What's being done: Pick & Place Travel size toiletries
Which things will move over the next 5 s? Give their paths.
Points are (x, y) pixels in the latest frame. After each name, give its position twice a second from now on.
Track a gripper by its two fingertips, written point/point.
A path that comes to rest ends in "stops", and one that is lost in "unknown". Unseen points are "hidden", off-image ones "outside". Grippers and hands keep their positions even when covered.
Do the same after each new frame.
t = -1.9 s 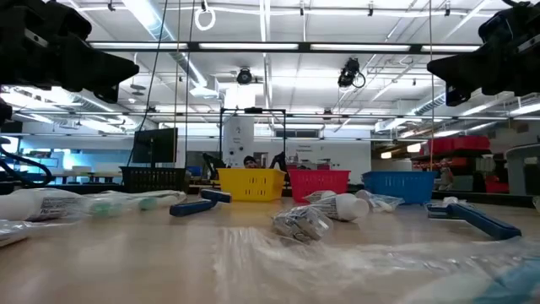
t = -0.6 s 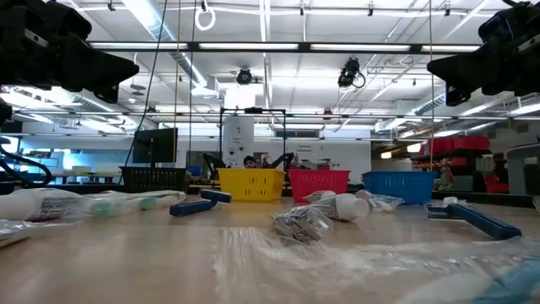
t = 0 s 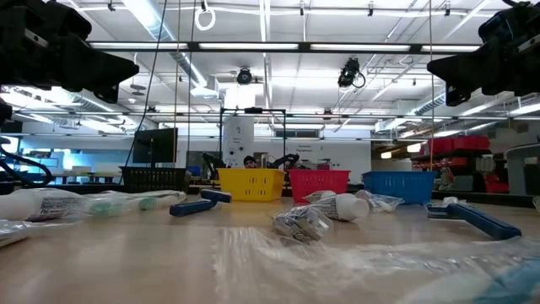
robot's left gripper: (137, 70)/(134, 68) (137, 71)/(134, 68) (137, 70)/(134, 68) (137, 70)/(134, 68) (137, 70)/(134, 68) (137, 70)/(134, 68) (139, 66)/(136, 64) (139, 60)/(137, 57) (144, 65)/(142, 62) (154, 94)/(152, 88) (150, 148)/(148, 143)

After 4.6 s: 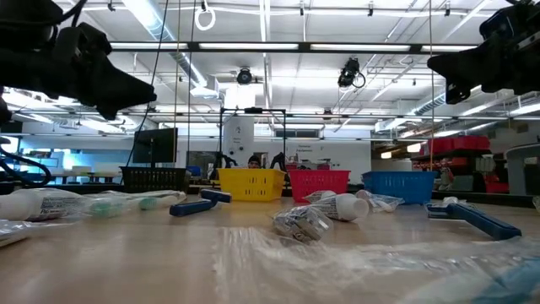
wrapped silver nail clipper: (155, 198) (155, 198) (155, 198) (156, 197) (156, 197) (184, 156) (189, 138) hidden hidden hidden hidden
robot's left gripper: (155, 100)/(153, 93) (145, 159)/(142, 153) (128, 190)/(123, 186) (123, 206)/(115, 205) (133, 197)/(131, 196) (174, 157)/(174, 156) (177, 134)/(178, 135) (152, 165)/(155, 165) (154, 190)/(158, 192) (166, 168)/(171, 173) (202, 121)/(204, 123)
robot's right gripper: (430, 63)/(430, 64) (430, 64)/(430, 64) (421, 68)/(421, 68) (421, 89)/(421, 89) (416, 92)/(417, 93) (410, 106)/(412, 108) (406, 109)/(408, 112) (405, 118)/(407, 119) (401, 112)/(403, 114) (396, 86)/(395, 91) (406, 78)/(398, 87)

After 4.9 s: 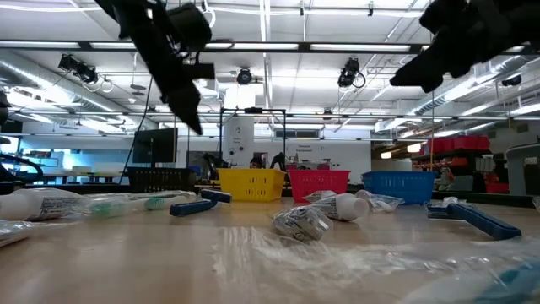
wrapped silver nail clipper: (451, 204) (451, 204) (451, 204) (453, 205) (454, 206) (438, 201) (373, 153) (309, 94) (300, 117) (290, 125) (281, 122)
wrapped white toothbrush: (376, 201) (376, 201) (376, 201) (376, 201) (376, 201) (374, 201) (367, 201) stops
robot's left gripper: (198, 129)/(201, 132) (219, 109)/(221, 106) (224, 104)/(227, 100) (225, 104)/(227, 100) (225, 104)/(227, 100) (226, 102)/(228, 98) (233, 90)/(234, 81) (257, 91)/(261, 76) (276, 101)/(282, 87) (267, 117)/(275, 105) (267, 117)/(274, 107)
robot's right gripper: (399, 76)/(392, 83) (439, 151)/(427, 156) (449, 192)/(434, 193) (461, 200)/(443, 199) (472, 215)/(452, 213) (457, 214)/(448, 214) (359, 157)/(356, 157) (310, 101)/(310, 99) (305, 129)/(305, 126) (291, 130)/(292, 127) (282, 120)/(283, 117)

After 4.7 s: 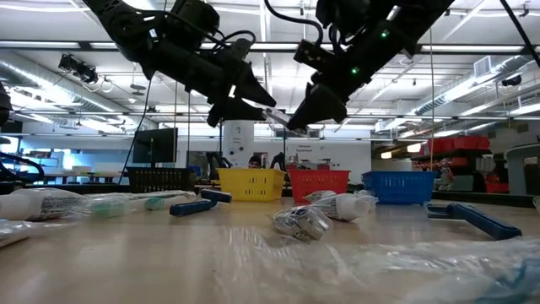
wrapped silver nail clipper: (286, 121) (278, 123) (269, 126) (252, 130) (199, 140) (168, 154) (167, 173) hidden hidden hidden hidden
robot's left gripper: (267, 118)/(275, 106) (268, 115)/(273, 108) (269, 115)/(269, 114) (243, 118)/(244, 118) (165, 117)/(167, 117) (166, 148)/(168, 148) (166, 164)/(172, 164) (188, 148)/(197, 148) (219, 126)/(227, 122) (220, 126)/(228, 121) (211, 135)/(219, 124)
robot's right gripper: (288, 126)/(289, 124) (282, 119)/(283, 117) (279, 117)/(281, 113) (281, 120)/(284, 116) (283, 121)/(285, 118) (282, 121)/(285, 118) (281, 121)/(283, 119) (285, 128)/(286, 126) (283, 126)/(286, 125) (287, 134)/(290, 134) (288, 134)/(292, 134)

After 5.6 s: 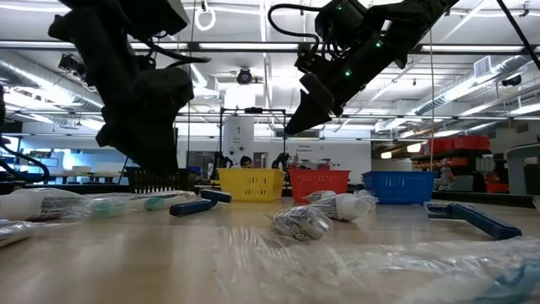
wrapped green and white toothbrush: (138, 204) (138, 204) (141, 204) (142, 167) (222, 132) (249, 151) hidden hidden hidden hidden hidden
wrapped white toothbrush: (364, 202) (364, 202) (364, 202) (364, 202) (364, 202) (364, 202) (364, 202) (364, 202) (364, 202) (376, 200) (396, 191)
robot's left gripper: (164, 178)/(174, 173) (171, 182)/(181, 178) (169, 211)/(175, 210) (187, 166)/(188, 166) (252, 114)/(253, 114) (273, 137)/(274, 137) (271, 164)/(274, 163) (269, 158)/(278, 157) (271, 123)/(279, 121) stops
robot's right gripper: (286, 131)/(290, 131) (286, 131)/(290, 131) (286, 131)/(290, 131) (286, 131)/(290, 132) (286, 132)/(291, 133) (307, 152)/(312, 155) (321, 160)/(328, 163) (354, 172)/(366, 176) (357, 194)/(372, 196) (366, 212)/(374, 212) (379, 193)/(384, 193)

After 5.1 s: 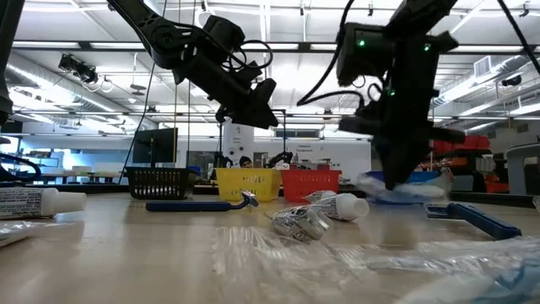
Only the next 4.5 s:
wrapped white toothbrush: (400, 188) (366, 148) (344, 139) (323, 129) (310, 122) (304, 115) (307, 116) (307, 116) (307, 117) (303, 121)
robot's left gripper: (269, 126)/(277, 124) (286, 121)/(290, 116) (282, 114)/(286, 109) (292, 106)/(294, 97) (280, 125)/(284, 117) (283, 121)/(285, 115) (282, 122)/(284, 118) (280, 125)/(282, 122) (279, 126)/(281, 123) (276, 128)/(278, 126)
robot's right gripper: (390, 187)/(395, 187) (356, 147)/(356, 147) (328, 129)/(327, 126) (314, 130)/(313, 127) (307, 114)/(306, 111) (305, 114)/(304, 110) (303, 116)/(302, 113) (302, 115)/(301, 112) (301, 117)/(301, 114) (296, 112)/(296, 109)

